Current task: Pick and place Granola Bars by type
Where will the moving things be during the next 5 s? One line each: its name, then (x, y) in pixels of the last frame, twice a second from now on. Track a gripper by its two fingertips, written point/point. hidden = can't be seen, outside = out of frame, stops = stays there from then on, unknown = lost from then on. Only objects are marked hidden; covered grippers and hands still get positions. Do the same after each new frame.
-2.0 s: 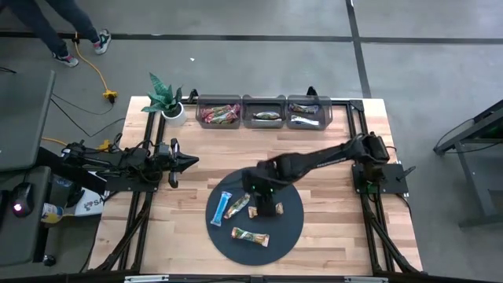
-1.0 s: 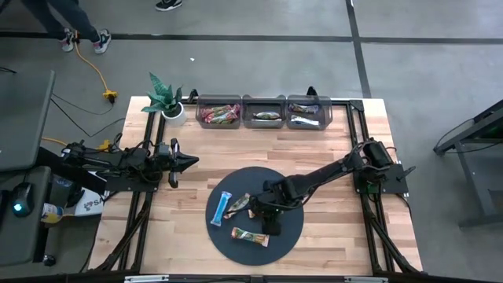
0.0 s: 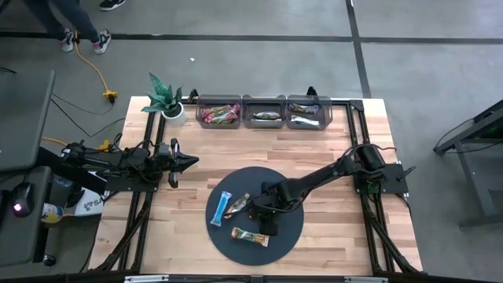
orange granola bar: (266, 210) hidden hidden hidden hidden hidden hidden (277, 214) (262, 203) (247, 192) (250, 163)
green and brown granola bar: (237, 206) (237, 206) (237, 206) (237, 207) (240, 208) (243, 207) (247, 205) stops
blue snack bar: (221, 208) (221, 208) (221, 208) (221, 209) (224, 208) (228, 206) (231, 203) (235, 200) stops
dark round mat: (255, 216) (255, 216) (255, 216) (254, 219) (256, 221) (260, 221) (263, 220) stops
right gripper: (256, 203)/(258, 219) (256, 203)/(257, 218) (258, 203)/(258, 218) (260, 208)/(261, 218) (264, 211)/(264, 218) (266, 211)/(267, 217) (269, 211)/(269, 217) (271, 210)/(270, 216) (259, 199)/(258, 205) (247, 188)/(245, 194) (250, 160)/(248, 165)

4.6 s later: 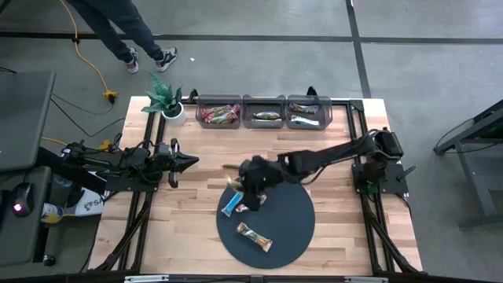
orange granola bar: (244, 189) (251, 156) (258, 123) (264, 90) (264, 101) (267, 106) (264, 111) (261, 114) stops
right gripper: (244, 186)/(242, 192) (251, 154)/(249, 159) (258, 121)/(256, 126) (265, 88)/(263, 93) (265, 98)/(263, 103) (268, 104)/(266, 108) (270, 102)/(267, 112) (271, 97)/(267, 110) (263, 100)/(260, 114) (248, 130)/(247, 143) (244, 155)/(244, 167)

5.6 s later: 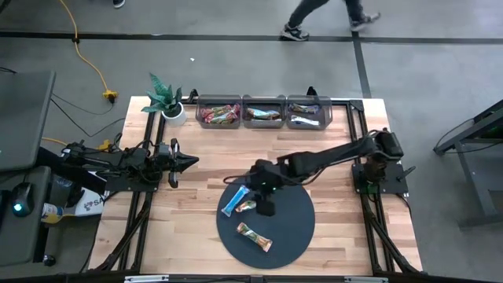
green and brown granola bar: (251, 204) (251, 204) (251, 204) (251, 204) (251, 204) (251, 204) (249, 204) (247, 200) (244, 196) (241, 186) (244, 141)
right gripper: (241, 182)/(243, 196) (243, 196)/(247, 210) (242, 197)/(247, 211) (243, 198)/(247, 211) (244, 199)/(248, 211) (245, 202)/(248, 210) (246, 202)/(247, 208) (244, 198)/(245, 204) (241, 194)/(243, 199) (238, 184)/(240, 189) (243, 138)/(241, 143)

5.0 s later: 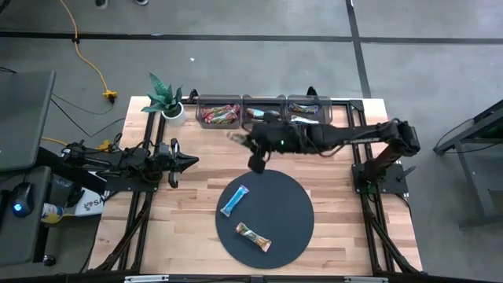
green and brown granola bar: (244, 141) (252, 101) (263, 85) (265, 99) (269, 109) stops
right gripper: (243, 138)/(241, 143) (252, 99)/(250, 104) (265, 83)/(263, 87) (266, 97)/(264, 102) (272, 107)/(270, 112) (269, 111)/(266, 120) (266, 116)/(262, 127) (262, 131)/(259, 144) (257, 188)/(258, 203) (255, 224)/(256, 239) (256, 230)/(251, 244)

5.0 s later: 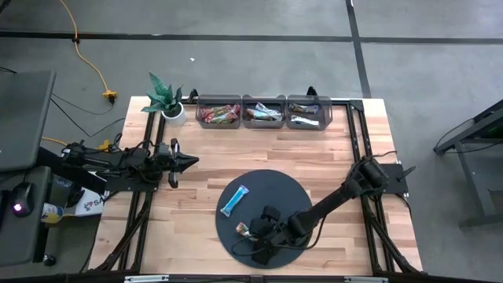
green and orange granola bar: (253, 237) (253, 237) (253, 237) (252, 236) (252, 238) (256, 241) (254, 239) (251, 239) (247, 238) (247, 220) (251, 175)
right gripper: (256, 230)/(251, 244) (257, 230)/(251, 244) (259, 232)/(253, 244) (259, 234)/(254, 242) (259, 236)/(257, 242) (263, 237)/(262, 244) (259, 236)/(259, 242) (255, 236)/(255, 242) (251, 235)/(251, 242) (251, 218)/(251, 224) (256, 174)/(255, 180)

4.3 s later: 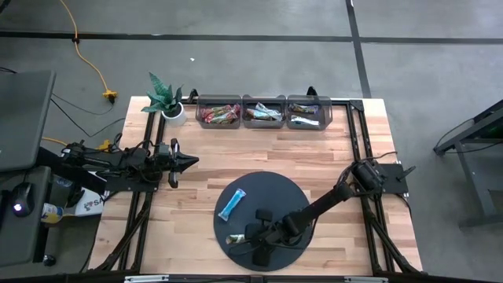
green and orange granola bar: (245, 238) (249, 193) (253, 148) (258, 112) (265, 90) (267, 102) (265, 107) (263, 109) (264, 109) (266, 115) (266, 115)
right gripper: (249, 235)/(249, 241) (254, 191)/(253, 197) (259, 147)/(257, 153) (264, 112)/(262, 118) (270, 90)/(268, 95) (271, 101)/(269, 106) (271, 107)/(268, 111) (269, 108)/(266, 113) (270, 105)/(266, 113) (267, 105)/(262, 117) (252, 121)/(250, 134)

